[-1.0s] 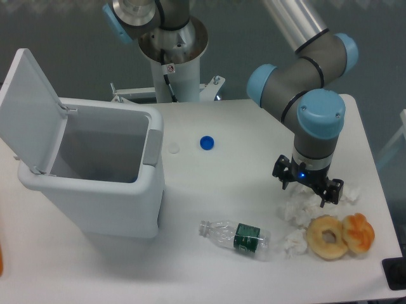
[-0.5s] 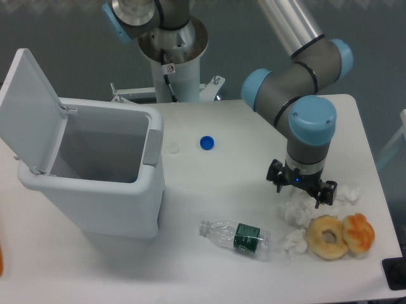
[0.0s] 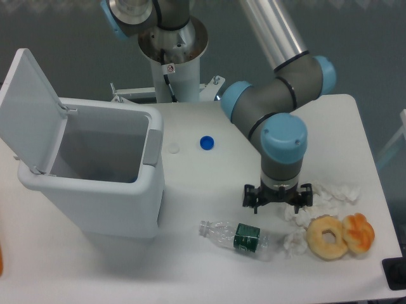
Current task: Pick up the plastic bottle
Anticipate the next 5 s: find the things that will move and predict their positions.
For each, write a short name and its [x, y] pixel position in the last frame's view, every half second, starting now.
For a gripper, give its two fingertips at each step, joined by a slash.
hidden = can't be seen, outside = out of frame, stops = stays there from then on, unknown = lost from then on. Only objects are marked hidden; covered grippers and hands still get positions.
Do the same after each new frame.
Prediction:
clear plastic bottle with green label: [235, 237] [235, 237] [235, 237] [236, 237] [236, 237] [239, 233] [242, 229] [245, 229] [251, 226] [261, 219] [268, 214]
gripper: [294, 210]/[257, 211] [280, 225]/[248, 240] [263, 226]/[234, 245] [253, 223]/[225, 242] [254, 224]/[226, 243] [257, 219]/[228, 236] [258, 218]/[226, 230] [250, 223]/[239, 227] [250, 227]/[246, 229] [263, 225]/[256, 228] [268, 205]/[266, 206]

